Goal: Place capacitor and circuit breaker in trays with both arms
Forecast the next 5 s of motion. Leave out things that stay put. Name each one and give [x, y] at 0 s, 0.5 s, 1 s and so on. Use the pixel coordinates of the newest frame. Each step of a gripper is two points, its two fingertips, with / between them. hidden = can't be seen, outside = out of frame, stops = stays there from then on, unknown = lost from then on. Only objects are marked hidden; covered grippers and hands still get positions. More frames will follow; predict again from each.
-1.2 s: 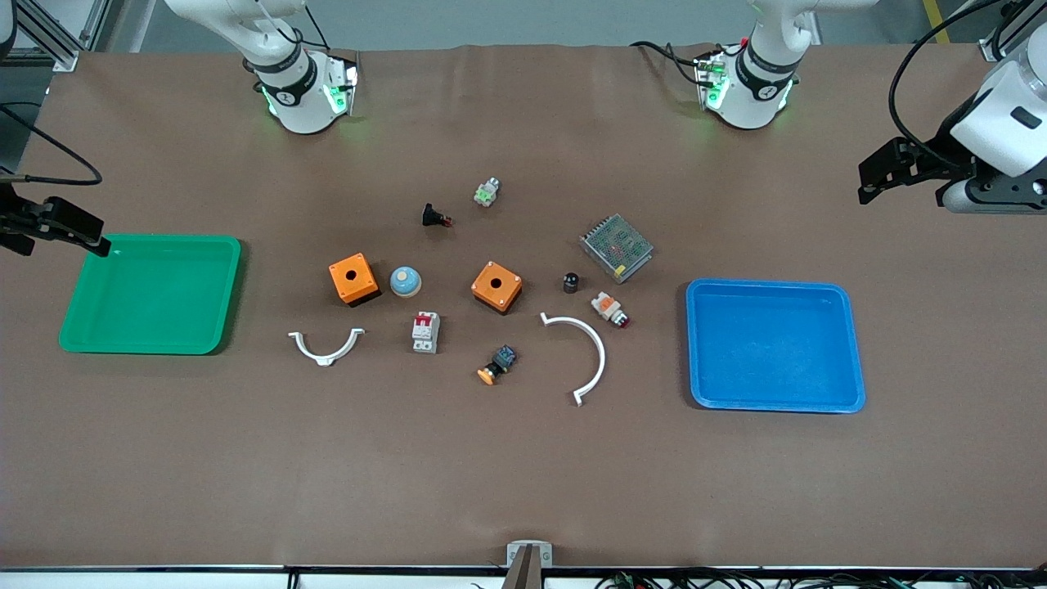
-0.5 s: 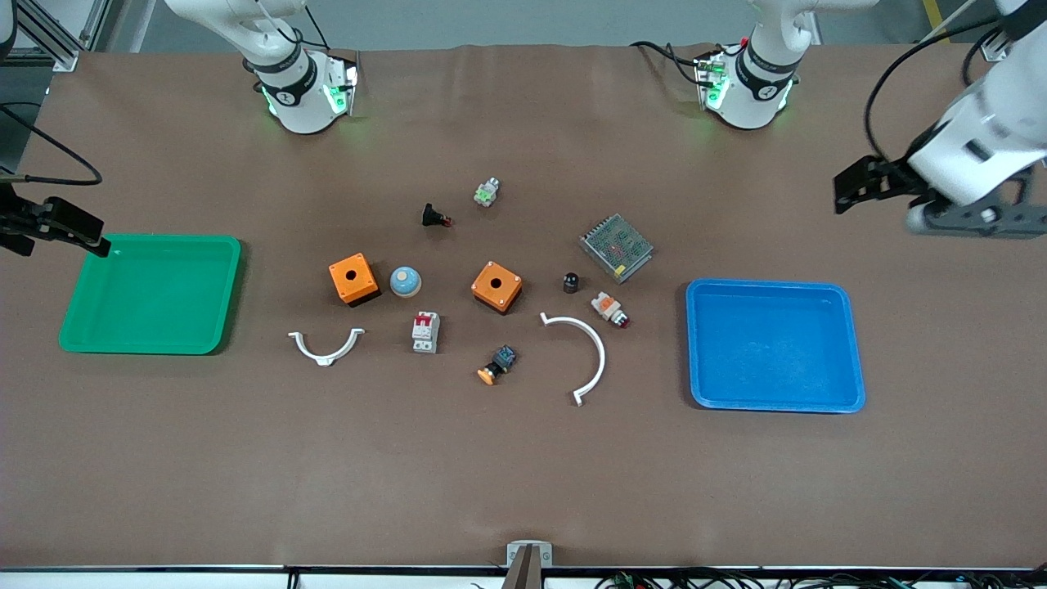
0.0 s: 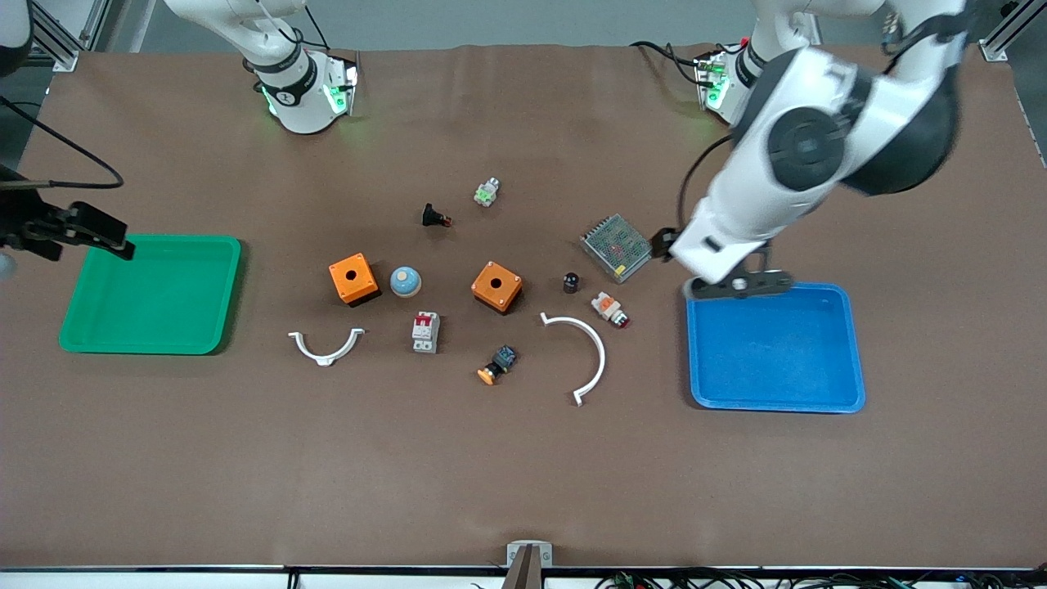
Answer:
small black cylindrical capacitor: [571, 281] hidden hidden hidden hidden hidden hidden hidden [734, 342] [763, 346] [759, 350]
white circuit breaker with red switch: [425, 332] [425, 332] [425, 332] [425, 332] [425, 332] [425, 332] [425, 333] [425, 334] [421, 332] [386, 320] [233, 310]
robot's left gripper: [667, 256]/[725, 252] [573, 286]/[619, 273] [561, 287]/[598, 276] [556, 285]/[583, 276] [559, 285]/[582, 277] [560, 282]/[575, 277] [571, 304]/[587, 299] [671, 340]/[688, 335] [745, 351]/[762, 347] [768, 352]/[784, 348] [758, 352]/[774, 348]
robot's right gripper: [62, 254]/[130, 253] [185, 273]/[245, 269] [342, 301]/[393, 300] [382, 319]/[429, 318] [388, 331]/[433, 331] [395, 332]/[439, 332] [400, 334]/[442, 334] [402, 335]/[440, 335] [414, 336]/[432, 335] [378, 320]/[398, 321] [204, 316]/[226, 316]

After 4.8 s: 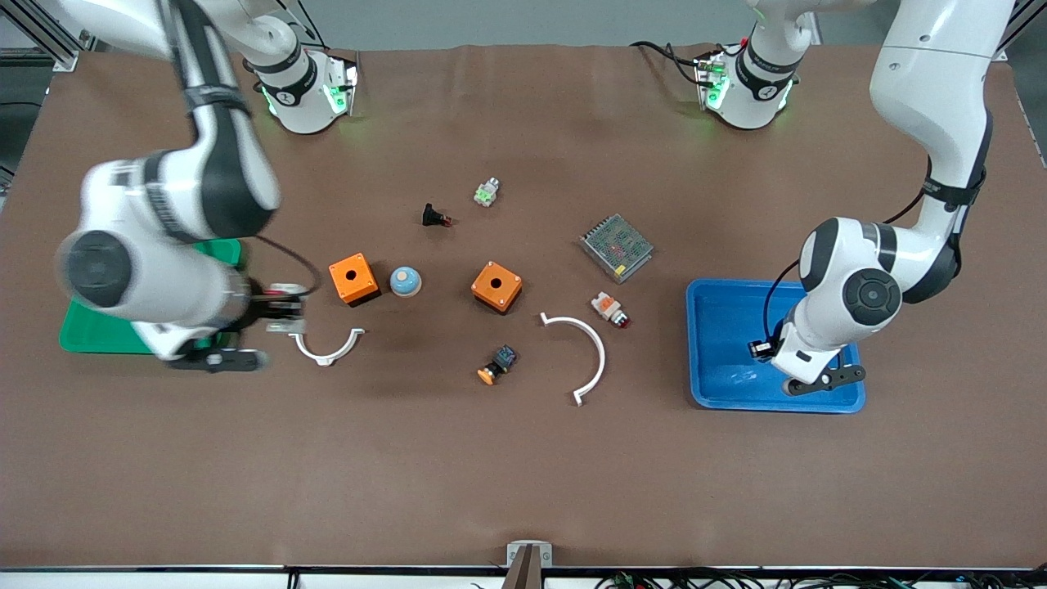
white circuit breaker with red switch: [286, 309] [146, 311] [130, 316] [132, 307] [136, 297] stops
robot's left gripper: [761, 355]/[777, 351] [756, 350]/[771, 347] [748, 356]/[780, 348] [776, 360]/[825, 347] [821, 335]/[882, 324] [846, 284]/[916, 275] [871, 242]/[942, 237] [882, 213]/[950, 212] [883, 200]/[950, 199] [884, 198]/[950, 197] [863, 197]/[933, 197]
robot's right gripper: [274, 313]/[297, 313] [133, 316]/[154, 316] [115, 320]/[134, 318] [124, 305]/[142, 303] [121, 299]/[139, 299] [90, 291]/[130, 289] [72, 275]/[121, 270] [79, 240]/[137, 238] [34, 238]/[105, 235] [27, 239]/[98, 236] [25, 240]/[97, 237]

